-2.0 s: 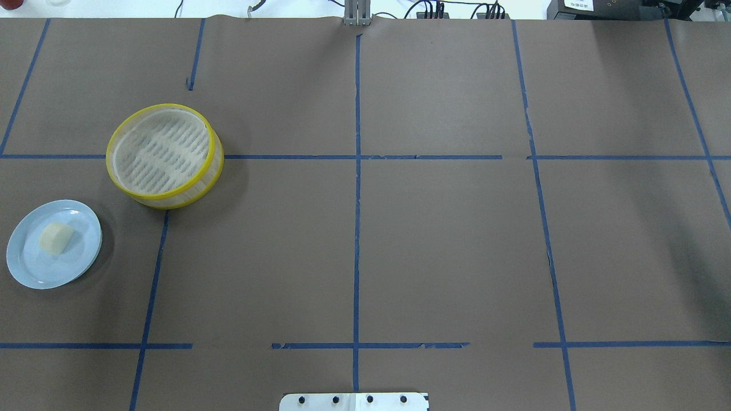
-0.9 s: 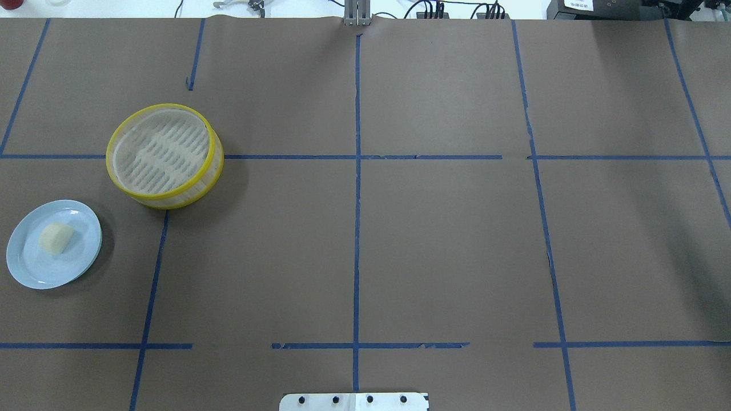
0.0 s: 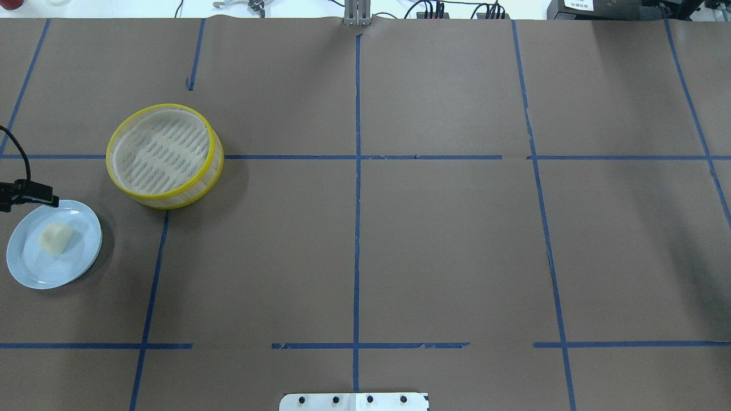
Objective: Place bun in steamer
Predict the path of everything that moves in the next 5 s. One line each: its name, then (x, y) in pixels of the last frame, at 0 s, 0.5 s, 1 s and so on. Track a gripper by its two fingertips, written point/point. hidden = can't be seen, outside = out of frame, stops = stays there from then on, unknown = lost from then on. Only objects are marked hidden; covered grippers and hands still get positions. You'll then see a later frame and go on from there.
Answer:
white steamed bun: (56, 239) (56, 239) (56, 239) (56, 239) (56, 239) (56, 239) (51, 233) (44, 227) (38, 221) (43, 179) (106, 119)
robot's left gripper: (9, 205)/(54, 201) (27, 227)/(70, 225) (31, 233)/(75, 232) (34, 239)/(76, 239) (40, 239)/(74, 239) (48, 240)/(68, 241) (55, 239)/(61, 240) (48, 237)/(55, 237) (35, 224)/(43, 224) (38, 160)/(47, 160) (98, 118)/(108, 119)

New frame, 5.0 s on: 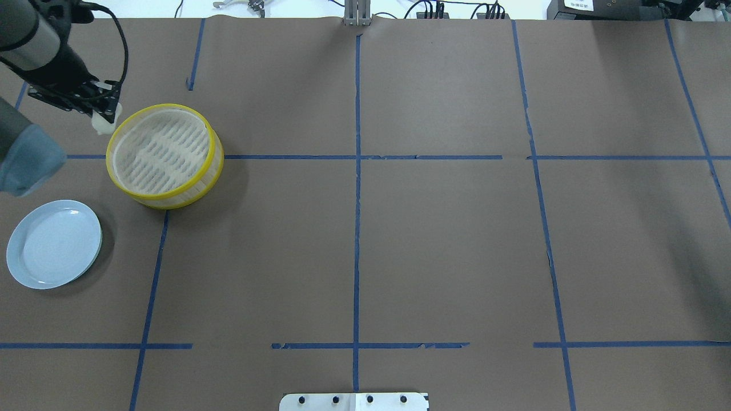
white steamed bun: (105, 119) (138, 138) (159, 151) stops
robot's left gripper: (96, 118)/(107, 119) (150, 141)/(160, 142) (152, 152)/(165, 153) (149, 151)/(169, 152) (132, 131)/(175, 135) (21, 76)/(73, 78) outside outside outside outside outside

